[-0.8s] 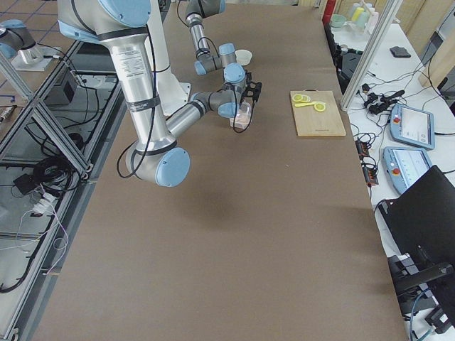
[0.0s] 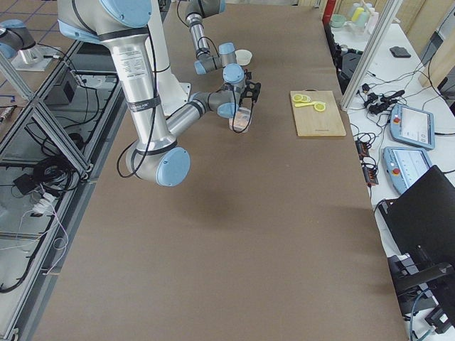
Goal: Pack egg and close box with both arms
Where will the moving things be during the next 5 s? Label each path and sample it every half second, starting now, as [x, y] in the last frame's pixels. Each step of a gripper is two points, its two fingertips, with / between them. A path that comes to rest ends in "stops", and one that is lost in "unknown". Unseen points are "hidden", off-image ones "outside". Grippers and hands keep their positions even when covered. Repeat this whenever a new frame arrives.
robot's left gripper: [239, 111]/[239, 111] [242, 108]/[242, 108] [254, 92]/[252, 94] [258, 64]/[257, 68] [257, 29]/[255, 36] outside/[255, 7] outside outside stops
robot's right gripper: [241, 98]/[240, 103] [244, 91]/[240, 104] [248, 82]/[243, 98] [254, 83]/[249, 98] [264, 106]/[262, 121] [259, 145]/[261, 162] [239, 188]/[243, 209] [220, 210]/[221, 234] stops

